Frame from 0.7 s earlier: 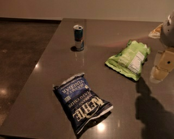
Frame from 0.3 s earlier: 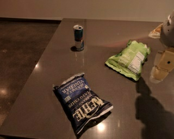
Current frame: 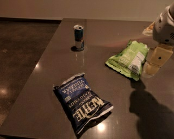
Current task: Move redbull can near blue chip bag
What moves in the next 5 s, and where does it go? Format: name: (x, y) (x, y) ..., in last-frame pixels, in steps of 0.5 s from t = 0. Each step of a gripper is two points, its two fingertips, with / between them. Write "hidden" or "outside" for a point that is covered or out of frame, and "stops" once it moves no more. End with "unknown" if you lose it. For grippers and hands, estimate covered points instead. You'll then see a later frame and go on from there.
redbull can: (79, 38) (79, 38) (79, 38) (79, 38) (79, 38) (79, 38) (79, 38) (78, 38) (80, 38) (81, 39) (79, 44)
robot gripper: (146, 76)/(144, 33) (132, 69)/(133, 31) (118, 61)/(124, 30) (104, 54)/(115, 28) (92, 50)/(105, 28) (82, 47)/(95, 28) (72, 44)/(85, 27) (71, 40)/(79, 29) (74, 38)/(77, 30) (76, 38)/(78, 30) (75, 44)/(77, 35)

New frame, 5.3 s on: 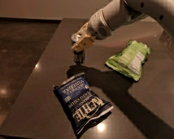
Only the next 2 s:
redbull can: (78, 49) (74, 56) (72, 60) (72, 62) (71, 62)
robot gripper: (74, 49)/(76, 39) (70, 57)/(72, 46) (69, 62)/(70, 50) (68, 64)/(69, 52) (67, 65)/(69, 53)

